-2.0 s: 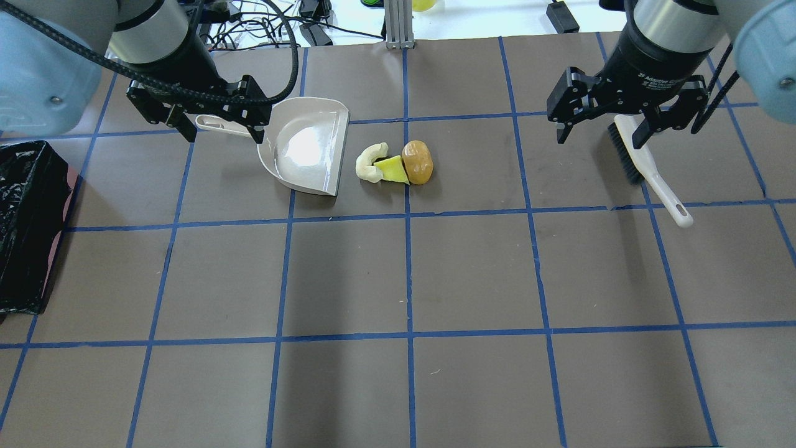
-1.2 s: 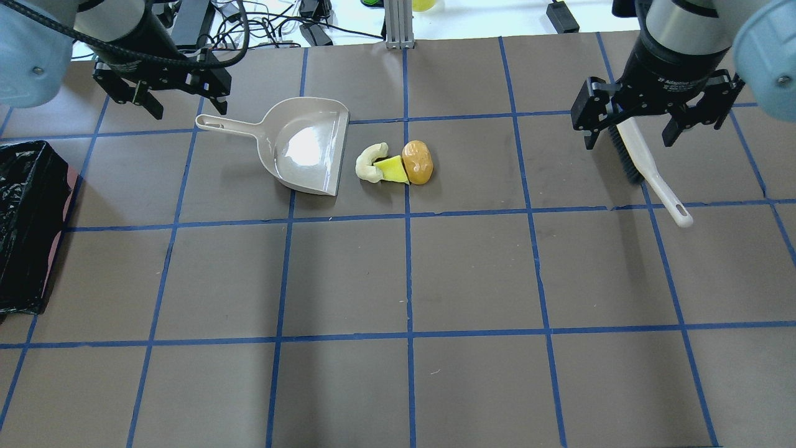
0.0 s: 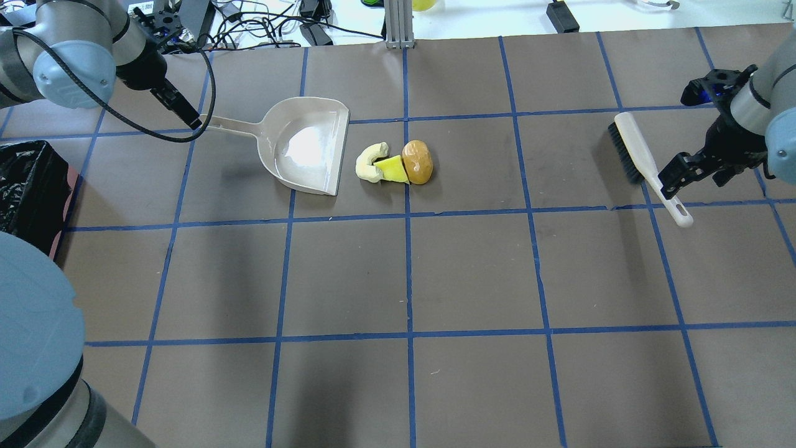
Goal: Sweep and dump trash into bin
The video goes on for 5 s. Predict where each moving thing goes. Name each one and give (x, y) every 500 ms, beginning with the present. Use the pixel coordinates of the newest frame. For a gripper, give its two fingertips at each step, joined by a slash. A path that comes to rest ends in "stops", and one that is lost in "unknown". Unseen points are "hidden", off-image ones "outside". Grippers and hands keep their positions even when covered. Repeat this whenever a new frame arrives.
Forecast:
white brush with black bristles: (645, 163) (645, 163) (645, 163) (645, 163) (638, 162) (598, 157) (559, 152) (523, 155) (491, 168) (460, 182) (428, 183)
robot's left gripper: (170, 102)/(197, 127) (192, 103)/(203, 135) (216, 97)/(220, 130) (222, 101)/(225, 133) (224, 108)/(226, 139) (227, 118)/(228, 147) (230, 129)/(230, 141) stops
robot's right gripper: (666, 195)/(714, 184) (659, 205)/(703, 195) (653, 212)/(693, 203) (655, 215)/(683, 208) (662, 215)/(678, 212) (660, 203)/(673, 201) (587, 196)/(600, 194) (510, 211)/(524, 211) (481, 225)/(495, 226) (451, 238)/(465, 241) (425, 246)/(439, 250)

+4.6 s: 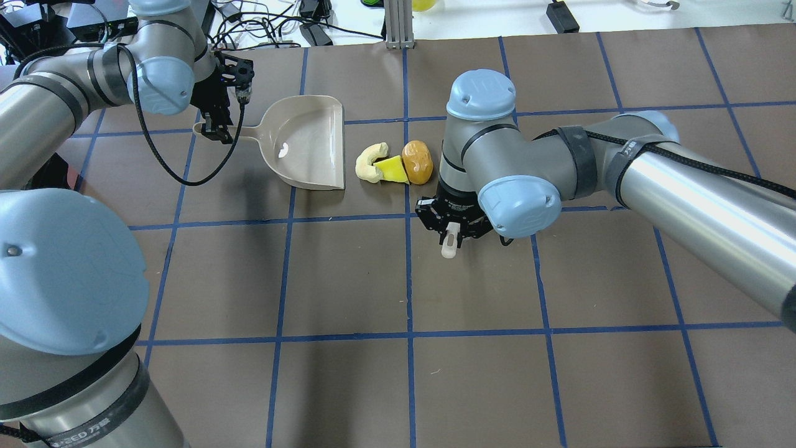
white brush with black bristles: (451, 185) (419, 182) (388, 178) (356, 163) (327, 155) (313, 154) (303, 152) (322, 144) (348, 136) (365, 122) (381, 108)
pale crescent-shaped pastry: (369, 162) (362, 164) (354, 167) (341, 167) hidden hidden hidden hidden (289, 149) stops
yellow sponge wedge: (392, 169) (381, 170) (372, 171) hidden hidden hidden hidden hidden (303, 164) stops
golden-brown bread roll: (418, 162) hidden hidden hidden hidden hidden hidden hidden hidden hidden (342, 118)
robot's right gripper: (443, 242)/(457, 244) (417, 246)/(430, 249) (375, 233)/(388, 238) (339, 217)/(352, 222) (300, 210)/(312, 216) (275, 208)/(287, 214) (278, 208)/(291, 214) (282, 208)/(295, 215) (340, 197)/(353, 200) (380, 171)/(393, 172) (379, 154)/(392, 156)

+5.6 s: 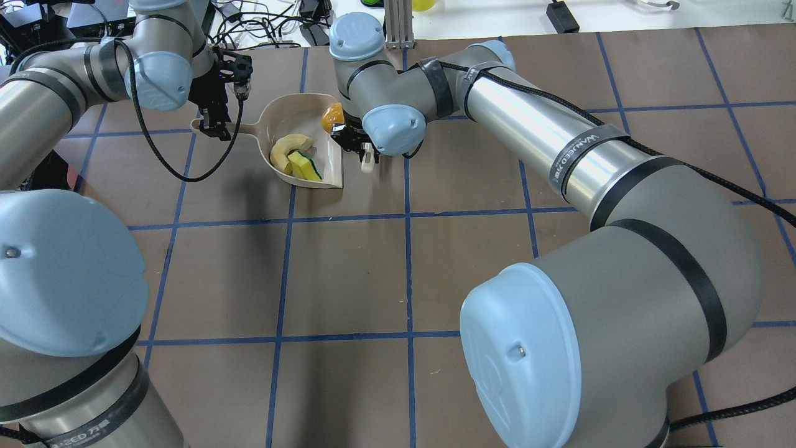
beige dustpan: (291, 138) (291, 138) (291, 138) (291, 138) (293, 132) (237, 116) (175, 99) (62, 124) (4, 164) (0, 172) hidden
white brush with black bristles: (366, 112) (342, 126) (318, 138) (339, 109) (428, 86) (516, 92) (602, 101) (616, 112) (628, 126) (633, 141) (635, 148)
pale crescent-shaped pastry: (289, 152) hidden hidden (289, 152) (291, 147) (235, 131) (174, 115) (60, 146) hidden hidden hidden
yellow sponge wedge: (303, 165) hidden hidden (303, 165) (307, 160) (254, 134) (195, 107) (82, 136) hidden hidden hidden
golden-brown bread roll: (340, 118) hidden hidden (301, 118) (304, 114) (246, 96) (182, 77) (70, 102) hidden hidden hidden
robot's left gripper: (228, 128)/(227, 140) (228, 128)/(227, 140) (228, 128)/(227, 140) (228, 127)/(227, 139) (230, 125)/(229, 138) (193, 122)/(193, 134) (105, 111)/(104, 123) outside outside outside outside
robot's right gripper: (364, 159)/(377, 160) (332, 174)/(345, 176) (305, 186)/(318, 188) (338, 160)/(351, 162) (418, 143)/(432, 145) (548, 152)/(563, 152) (611, 155)/(626, 154) (628, 163)/(642, 162) (640, 177)/(653, 176) (643, 189)/(656, 188) (646, 197)/(659, 196)

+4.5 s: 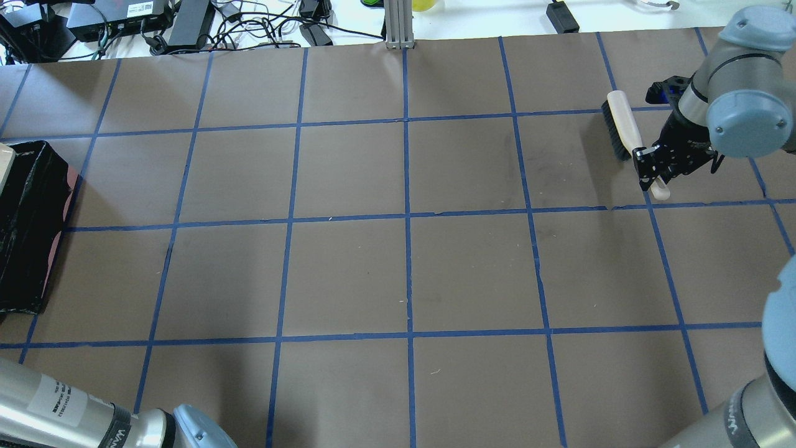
beige dustpan: (0, 172) hidden hidden hidden hidden (0, 152) (36, 126) (146, 124) (248, 125) (275, 140) (279, 145)
robot's left gripper: outside outside outside outside outside outside outside (100, 86)/(95, 99) (182, 109)/(179, 121) (215, 125)/(212, 136) (217, 125)/(213, 140)
robot's right gripper: (643, 189)/(656, 188) (646, 197)/(659, 196) (647, 200)/(661, 199) (640, 200)/(670, 198) (638, 176)/(687, 172) (639, 149)/(694, 146) (626, 146)/(689, 139) (621, 160)/(688, 150) (581, 169)/(648, 154) (573, 173)/(638, 159) (574, 174)/(641, 161)

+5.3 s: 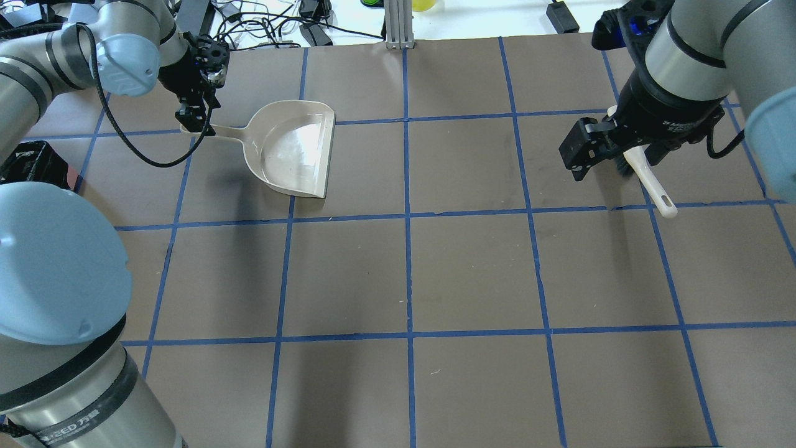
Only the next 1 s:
robot's left gripper: (216, 109)/(212, 135) (229, 98)/(235, 124) (208, 104)/(233, 126)

